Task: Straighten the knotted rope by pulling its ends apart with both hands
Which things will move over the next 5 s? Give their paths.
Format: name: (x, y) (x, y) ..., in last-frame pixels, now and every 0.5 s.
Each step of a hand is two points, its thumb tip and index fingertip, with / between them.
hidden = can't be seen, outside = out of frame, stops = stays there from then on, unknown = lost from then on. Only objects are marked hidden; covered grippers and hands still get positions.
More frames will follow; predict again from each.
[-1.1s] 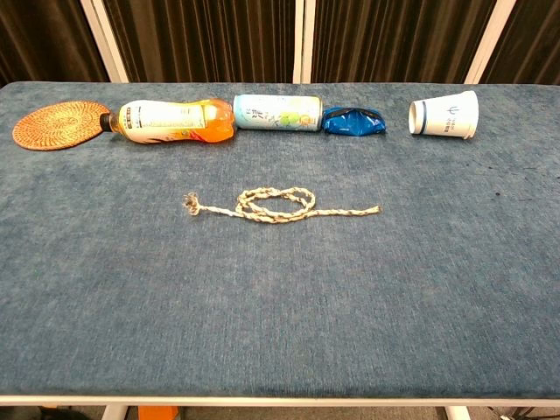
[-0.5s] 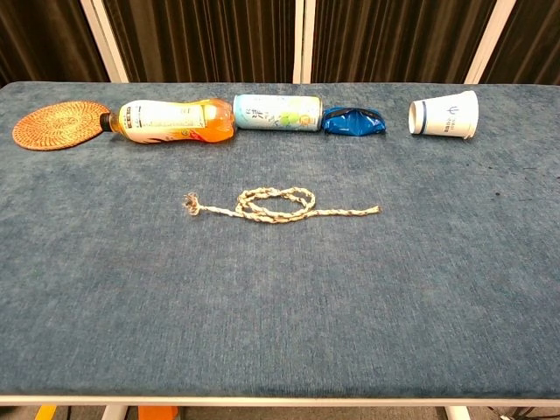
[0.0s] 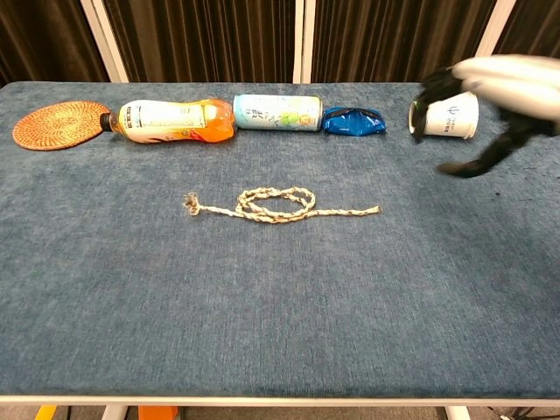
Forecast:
beige braided rope: (277, 207) (277, 207) (277, 207) (276, 207) (280, 203) (288, 196) (306, 192) (314, 187) (315, 187) (317, 179) (321, 159)
left robot hand: outside outside outside outside outside (41, 163)/(77, 111) (190, 210)/(210, 178) (219, 213)/(224, 198) (222, 215)/(224, 206) (195, 200)/(196, 194) (121, 170)/(124, 162)
right robot hand: (439, 168)/(417, 141) (370, 205)/(361, 189) (351, 218)/(341, 206) (348, 217)/(339, 207) (361, 195)/(356, 190) (383, 159)/(379, 154) (417, 137)/(413, 132) (436, 134)/(432, 129) (437, 136)/(434, 131) (467, 128)/(464, 123) (539, 107)/(535, 99)

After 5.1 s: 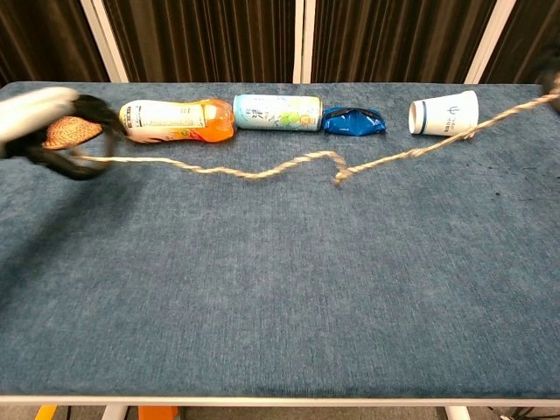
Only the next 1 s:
beige braided rope: (322, 155) (293, 165) (297, 200)
left robot hand: (107, 164)/(109, 156) (51, 179)/(49, 172) (54, 201)/(53, 195)

